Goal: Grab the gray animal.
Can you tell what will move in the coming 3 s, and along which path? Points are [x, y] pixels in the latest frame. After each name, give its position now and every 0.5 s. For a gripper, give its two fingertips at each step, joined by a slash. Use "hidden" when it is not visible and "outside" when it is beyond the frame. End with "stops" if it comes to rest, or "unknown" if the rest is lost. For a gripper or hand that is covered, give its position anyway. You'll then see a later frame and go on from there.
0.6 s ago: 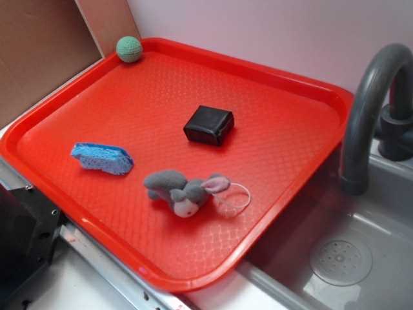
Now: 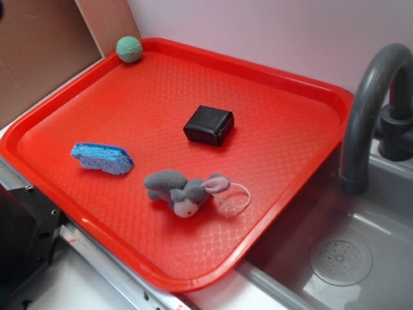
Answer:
gray plush animal: [185, 192] [185, 192] [185, 192] [185, 192] [185, 192] [186, 197] [188, 202]
robot's right gripper: outside/[3, 16] [69, 7]/[71, 42] [116, 77]/[101, 130] [152, 121]/[146, 173] [188, 148]/[180, 190] [209, 183]/[190, 220] [200, 198]/[189, 227]

